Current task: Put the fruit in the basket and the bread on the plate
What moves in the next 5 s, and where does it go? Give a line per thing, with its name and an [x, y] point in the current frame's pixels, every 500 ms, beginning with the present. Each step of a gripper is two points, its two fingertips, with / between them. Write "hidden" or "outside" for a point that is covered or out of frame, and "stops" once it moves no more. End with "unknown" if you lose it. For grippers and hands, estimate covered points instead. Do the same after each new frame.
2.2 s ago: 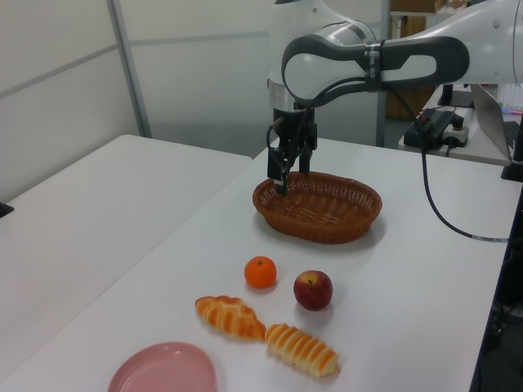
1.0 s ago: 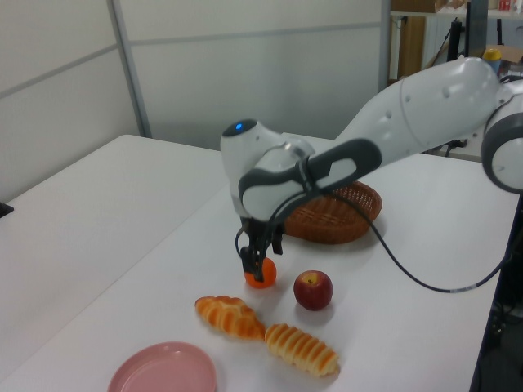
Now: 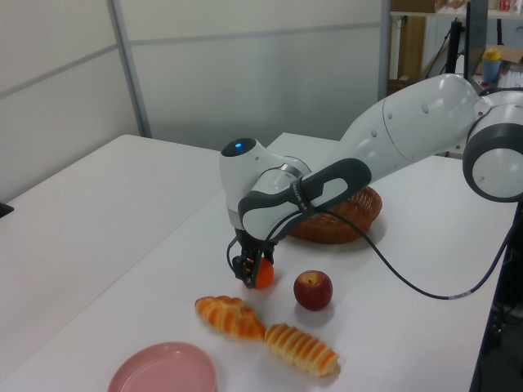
orange: [258, 273] [271, 220] [289, 185] [289, 193] [282, 206] [292, 210] [292, 210] hidden hidden hidden hidden
golden croissant: [230, 318] [230, 318] [230, 318] [230, 318] [230, 318] [230, 318] [230, 318] [230, 317] [232, 314] [228, 304] [201, 320]
gripper: [269, 264]/[252, 285] [276, 211]/[255, 227] [316, 169]/[297, 183] [300, 196]/[281, 210] [296, 180]/[272, 194] [277, 197]/[253, 214] [245, 267]/[220, 291] [253, 297]/[233, 326] [248, 306]/[237, 322] [243, 302]/[239, 307] [207, 309]/[202, 315]

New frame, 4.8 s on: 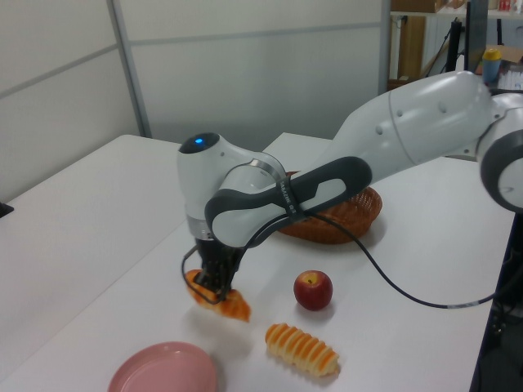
golden croissant: [217, 296] [172, 364] [151, 379] [157, 384] stops
gripper: [227, 293]/[222, 298] [182, 363]/[176, 370] [160, 383]/[154, 390] [163, 366]/[142, 389] [235, 278]/[204, 312] [264, 250]/[246, 277] [299, 273]/[280, 300] [327, 259]/[309, 287] [327, 269]/[309, 297] [326, 274]/[309, 302] [326, 274]/[309, 301]

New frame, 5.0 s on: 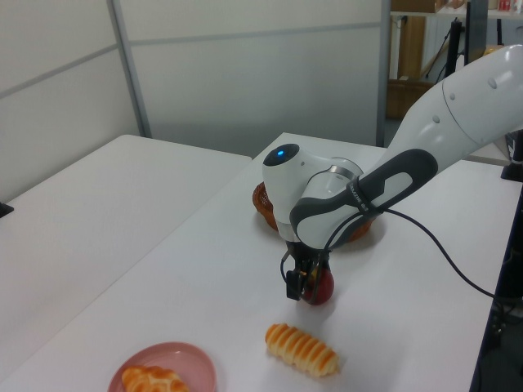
red apple: [315, 286] [318, 279] [321, 269] [322, 267] [321, 268] [321, 265] [318, 242] [335, 188] [327, 204] [321, 213] [321, 213]
gripper: [326, 274]/[309, 300] [328, 267]/[311, 292] [324, 242]/[306, 263] [324, 250]/[310, 267] [331, 245]/[312, 269] [333, 254]/[315, 279] [329, 242]/[312, 263] [347, 181]/[326, 195] [339, 198]/[319, 212] [323, 203]/[302, 220] [283, 291]/[263, 318]

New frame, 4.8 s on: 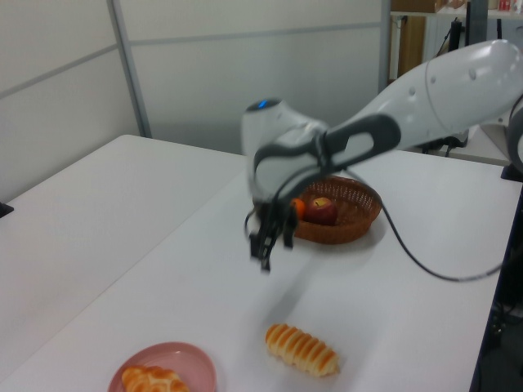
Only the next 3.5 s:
striped bread roll: [302, 350] [302, 350] [304, 350] [271, 320] [235, 325] [202, 350] [192, 360] [187, 360]
gripper: [290, 244]/[269, 265] [288, 320]/[270, 352] [302, 336]/[289, 365] [282, 327]/[275, 337] [229, 305]/[222, 310] [189, 348]/[182, 354] [191, 343]/[172, 358] [210, 295]/[174, 324]

